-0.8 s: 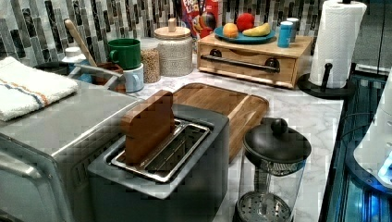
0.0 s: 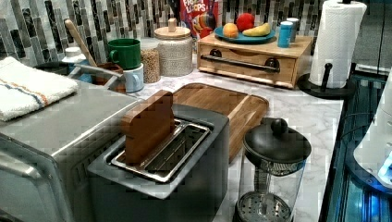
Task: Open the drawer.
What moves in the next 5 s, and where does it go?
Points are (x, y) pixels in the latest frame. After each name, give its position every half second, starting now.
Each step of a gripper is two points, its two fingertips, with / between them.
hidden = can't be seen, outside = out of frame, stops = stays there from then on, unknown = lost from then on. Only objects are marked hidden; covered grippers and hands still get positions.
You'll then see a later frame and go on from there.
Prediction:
black robot gripper: outside outside outside outside (222, 49)/(234, 39) (222, 53)/(234, 43) (222, 60)/(234, 50) (221, 67)/(234, 57) (222, 72)/(235, 62) (224, 73)/(237, 63) (223, 74)/(238, 63)

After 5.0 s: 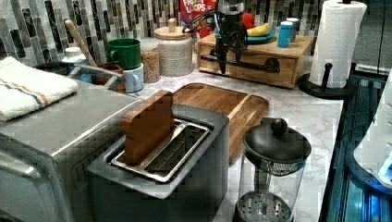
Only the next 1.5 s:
wooden drawer with black handle: (252, 59) (251, 61) (243, 67) (236, 73)
black robot gripper: (223, 74)/(238, 63) (220, 75)/(236, 64) (205, 85)/(220, 72) (194, 94)/(210, 81)

